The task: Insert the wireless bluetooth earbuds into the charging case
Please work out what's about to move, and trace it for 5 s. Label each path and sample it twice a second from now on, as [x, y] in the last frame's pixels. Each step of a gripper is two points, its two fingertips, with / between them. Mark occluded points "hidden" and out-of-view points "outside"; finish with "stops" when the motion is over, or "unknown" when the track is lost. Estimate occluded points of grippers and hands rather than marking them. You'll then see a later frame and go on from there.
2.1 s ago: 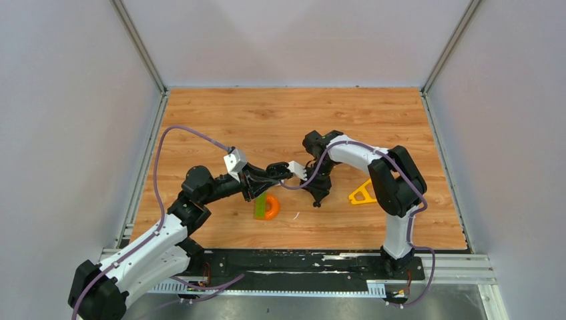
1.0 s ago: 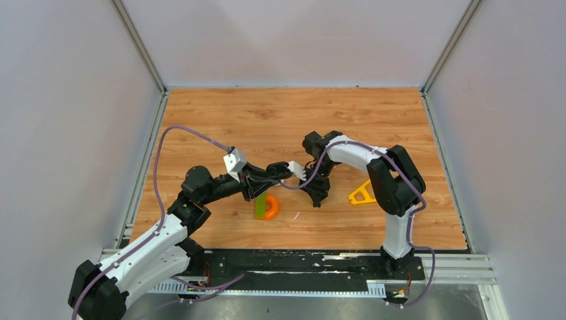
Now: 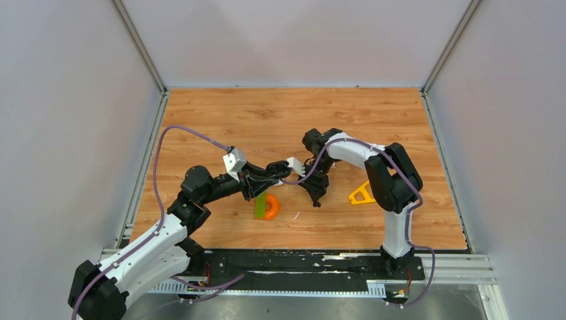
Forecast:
black charging case: [279, 169] [279, 169] [279, 169] [279, 169] [279, 169] [279, 169] [279, 169] [279, 168] [277, 167] [274, 164] [271, 160]

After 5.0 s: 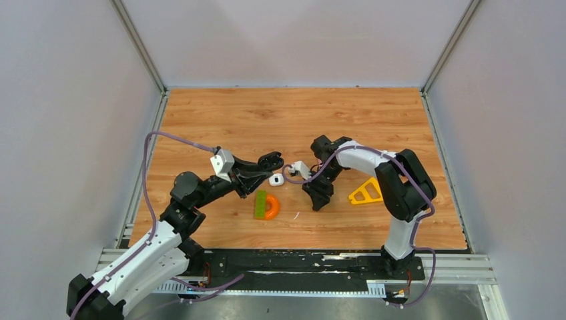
black charging case: [271, 160] [267, 157] [270, 158] [271, 159] [272, 159] [273, 163] [277, 172] hidden [285, 183] stops
robot's left gripper: [269, 166]/[272, 171] [267, 163]/[269, 168] [269, 163]/[271, 169] [270, 164]/[272, 169] [270, 165]/[273, 170] [270, 164]/[273, 169] [274, 173]/[276, 178] [280, 181]/[282, 187] [282, 185]/[284, 191] stops
robot's right gripper: [316, 210]/[316, 204] [314, 207]/[315, 201] [313, 205]/[314, 200] [314, 209]/[315, 204] [316, 209]/[316, 208] [321, 199]/[321, 198] [320, 197]/[320, 196] [301, 190]/[300, 189] [299, 183]/[298, 182] [295, 184]/[295, 183] [292, 182]/[291, 181]

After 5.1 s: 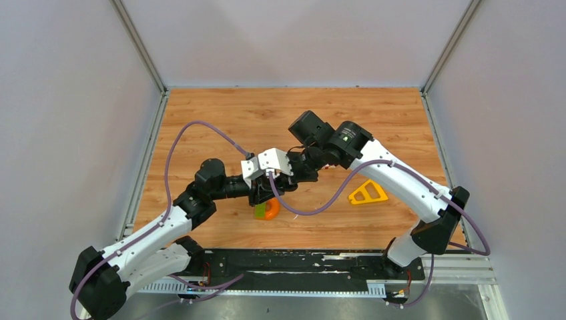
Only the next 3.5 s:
black charging case: [285, 184] [285, 184] [285, 184] [285, 183] [284, 182] [283, 179] [291, 188] [304, 203]
robot's left gripper: [283, 186]/[284, 192] [283, 186]/[284, 191] [282, 185]/[283, 191] [282, 185]/[284, 191] [282, 186]/[284, 191] [279, 180]/[281, 185] [289, 189]/[292, 193] [302, 208]/[305, 208]
robot's right gripper: [291, 183]/[291, 182] [292, 184]/[292, 183] [292, 186]/[291, 182] [304, 186]/[301, 168] [295, 189]/[291, 166] [295, 197]/[290, 175] [319, 165]/[329, 141] [337, 175]/[356, 159]

